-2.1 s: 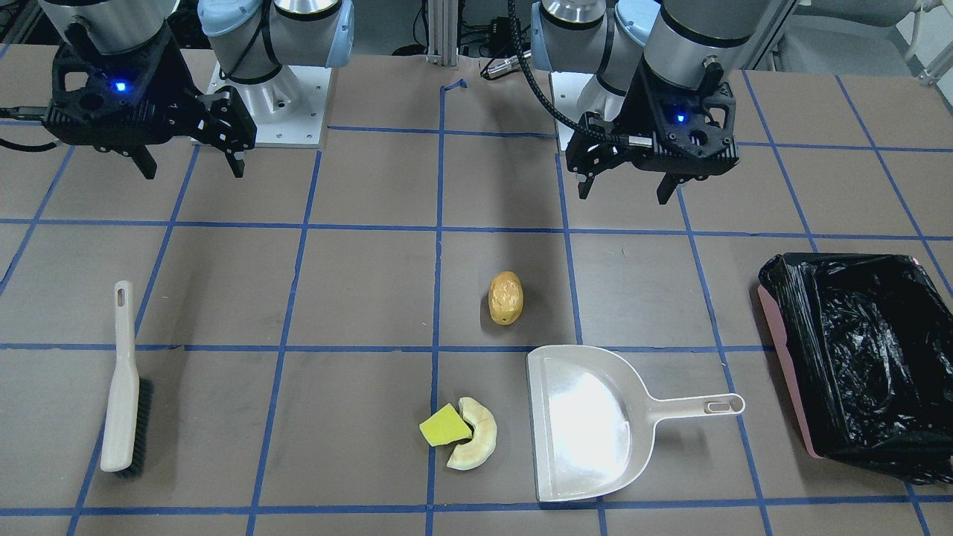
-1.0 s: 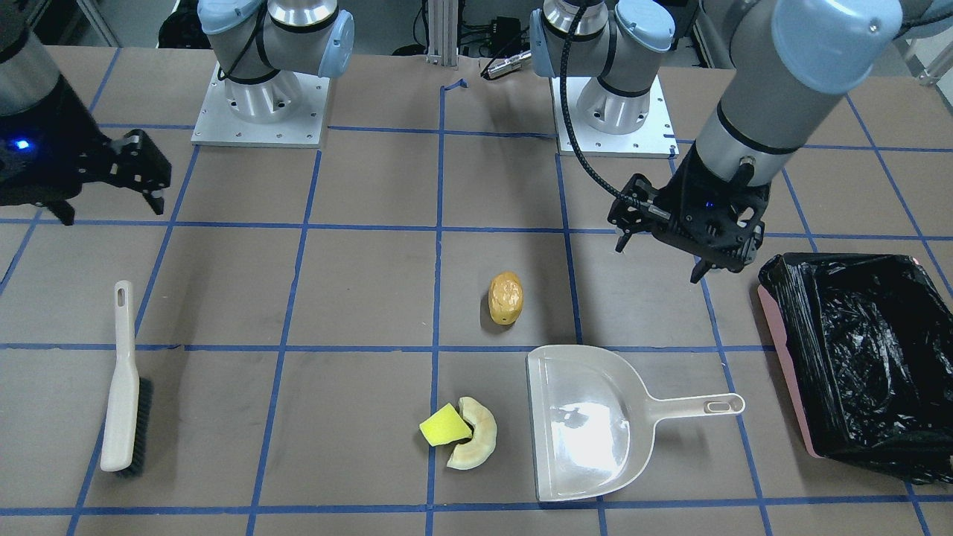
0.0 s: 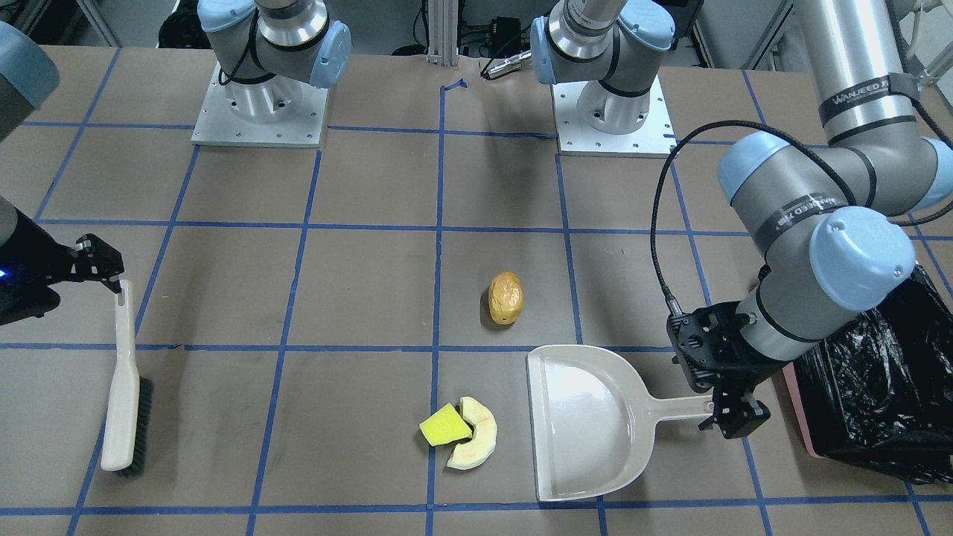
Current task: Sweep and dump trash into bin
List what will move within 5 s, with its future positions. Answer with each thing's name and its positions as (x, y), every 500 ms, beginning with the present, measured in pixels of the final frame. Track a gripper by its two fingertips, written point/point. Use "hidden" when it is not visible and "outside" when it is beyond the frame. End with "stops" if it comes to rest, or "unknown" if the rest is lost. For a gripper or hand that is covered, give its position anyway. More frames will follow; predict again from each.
white hand brush: (124, 390) (124, 390) (124, 390) (125, 390) (130, 391) (135, 391) (132, 396) (164, 400) (279, 398) (347, 399) (379, 405)
robot's left gripper: (700, 421)/(675, 361) (690, 443)/(670, 384) (676, 437)/(660, 379) (667, 433)/(652, 377) (663, 436)/(649, 384) (654, 419)/(651, 404) stops
robot's right gripper: (114, 289)/(42, 311) (141, 309)/(76, 330) (149, 315)/(86, 335) (148, 315)/(87, 334) (154, 314)/(109, 327) (142, 318)/(125, 323) (123, 323)/(105, 326) (191, 324)/(173, 325) (303, 313)/(285, 314) (363, 311)/(346, 313) (385, 328)/(368, 330)

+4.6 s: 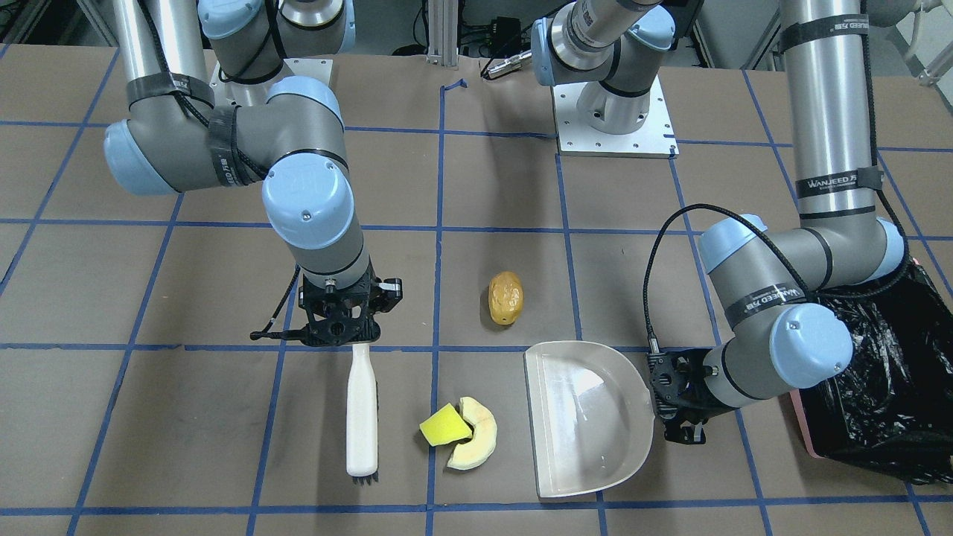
white hand brush: (362, 399) (384, 407) (406, 415) (422, 421) (417, 422) (412, 423) (424, 418) (476, 404) (532, 389) (521, 376) (502, 363)
white dustpan: (608, 417) (608, 417) (608, 417) (608, 417) (608, 417) (608, 417) (608, 417) (608, 417) (608, 417) (611, 406) (615, 393)
yellow-green sponge piece: (444, 426) (445, 425) (447, 425) (449, 425) (453, 427) (456, 429) (459, 430) (506, 421) (560, 411) (577, 398) (590, 385)
pale curved fruit slice: (475, 435) (475, 435) (475, 435) (475, 435) (475, 435) (475, 435) (475, 435) (518, 427) (568, 418) (585, 406) (598, 395)
robot's right gripper: (369, 316)/(352, 317) (394, 330)/(377, 331) (415, 335)/(399, 338) (414, 338)/(398, 340) (405, 335)/(388, 338) (400, 337)/(384, 339) (422, 335)/(406, 336) (471, 328)/(455, 329) (529, 316)/(514, 317) (566, 304)/(551, 305) (537, 302)/(522, 302)

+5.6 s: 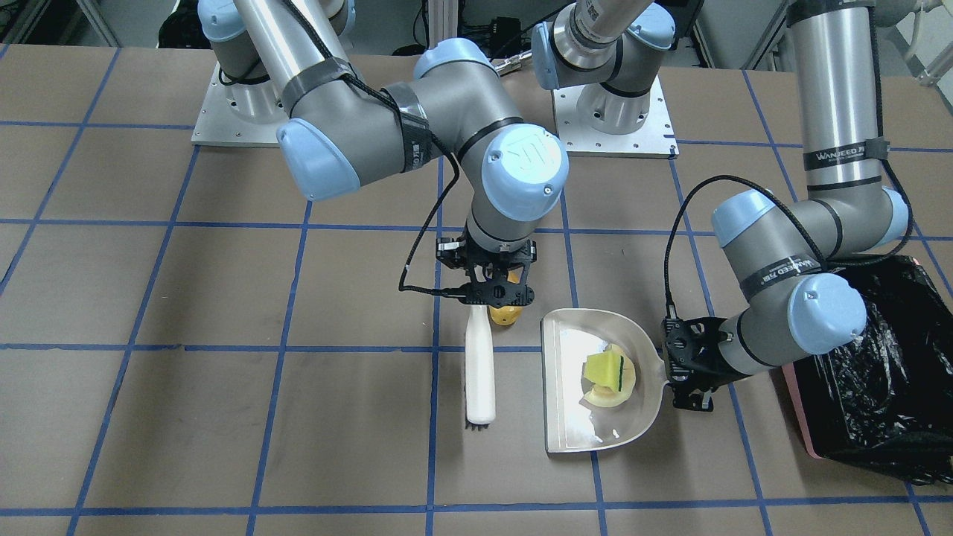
white hand brush: (479, 348) (446, 311) (452, 292) (483, 285) (513, 279) (544, 286) (501, 295) (456, 303) (359, 333) (233, 375) (171, 392)
white dustpan: (619, 378) (608, 343) (602, 326) (600, 321) (599, 317) (599, 317) (606, 318) (613, 319) (640, 308) (706, 284) (796, 265)
yellow-brown potato: (506, 298) (506, 298) (516, 298) (532, 298) (548, 297) (570, 293) (573, 294) (575, 296) (599, 282) (665, 257) (762, 241)
yellow-green sponge piece: (605, 369) (593, 333) (587, 316) (585, 312) (585, 308) (597, 310) (603, 310) (610, 310) (637, 296) (706, 268) (807, 244)
pale curved fruit slice: (614, 381) (602, 345) (596, 328) (595, 324) (595, 320) (601, 319) (607, 320) (612, 322) (638, 312) (706, 288) (806, 265)
robot's left gripper: (660, 383)/(659, 377) (646, 345)/(645, 340) (637, 324)/(636, 319) (636, 322)/(636, 317) (636, 321)/(636, 317) (637, 322)/(636, 317) (640, 323)/(639, 318) (644, 325)/(643, 320) (666, 313)/(665, 308) (740, 278)/(738, 272) (855, 240)/(852, 235)
robot's right gripper: (485, 271)/(468, 271) (452, 241)/(436, 238) (465, 226)/(451, 224) (487, 221)/(473, 219) (529, 223)/(515, 221) (562, 227)/(547, 225) (547, 228)/(532, 226) (497, 231)/(482, 229) (390, 247)/(371, 247) (231, 291)/(211, 290) (141, 317)/(121, 316)

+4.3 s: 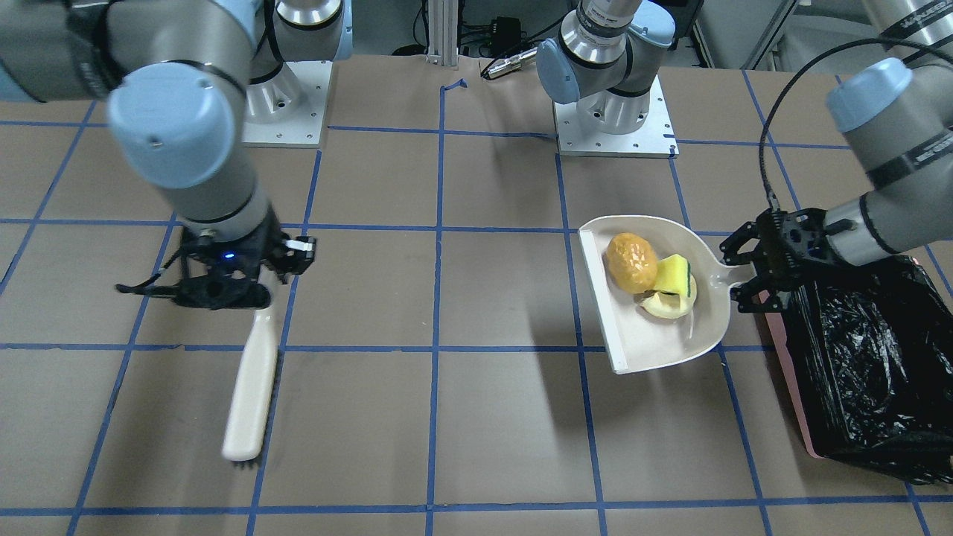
white hand brush: (255, 369) (192, 386) (130, 404) (104, 409) (116, 401) (127, 393) (136, 380) stops
white dustpan: (675, 290) (765, 271) (856, 252) (911, 242) (929, 240) (947, 239) (952, 243) (952, 276) (858, 327) (764, 377) (691, 412)
yellow-brown potato: (631, 262) (728, 246) (826, 230) (866, 236) (848, 265) (829, 293) (819, 309) (822, 314) (822, 314) (822, 314) hidden
yellow-green sponge piece: (672, 275) (772, 252) (873, 229) (915, 233) (896, 264) (877, 296) (835, 337) hidden hidden hidden hidden
pale curved fruit slice: (672, 296) (772, 273) (872, 250) (920, 250) (915, 273) (909, 297) (852, 382) (867, 412) stops
robot's left gripper: (706, 291)/(705, 286) (819, 252)/(816, 247) (913, 220)/(910, 215) outside outside outside outside outside outside (832, 369)/(830, 363) (721, 418)/(720, 412)
robot's right gripper: (290, 276)/(270, 276) (156, 308)/(136, 307) (132, 331)/(113, 331) (136, 333)/(118, 333) (143, 326)/(126, 326) (150, 327)/(116, 327) (150, 329)/(99, 328) (117, 337)/(46, 337) (128, 297)/(44, 299) (140, 245)/(57, 242) (152, 256)/(69, 250)

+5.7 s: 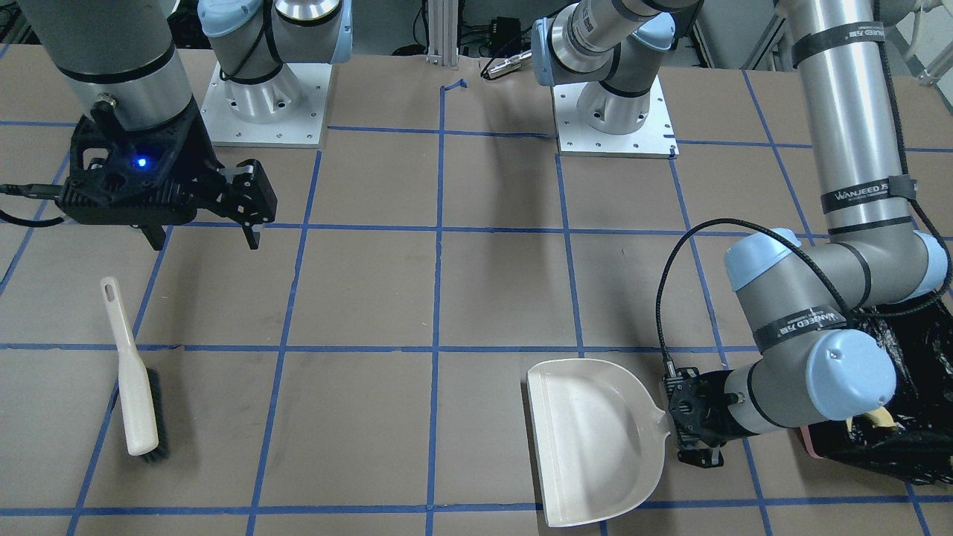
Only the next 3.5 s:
robot's left gripper: (660, 428)/(659, 423) (656, 430)/(654, 424) (660, 441)/(653, 413) (652, 439)/(639, 398) (607, 397)/(573, 358) (645, 317)/(576, 288) (665, 230)/(590, 214) (667, 202)/(593, 193)
robot's right gripper: (253, 246)/(166, 246) (257, 229)/(170, 228) (245, 242)/(156, 241) (254, 226)/(168, 228) (282, 193)/(200, 200) (279, 188)/(199, 194) (261, 174)/(180, 175) (260, 165)/(179, 165)

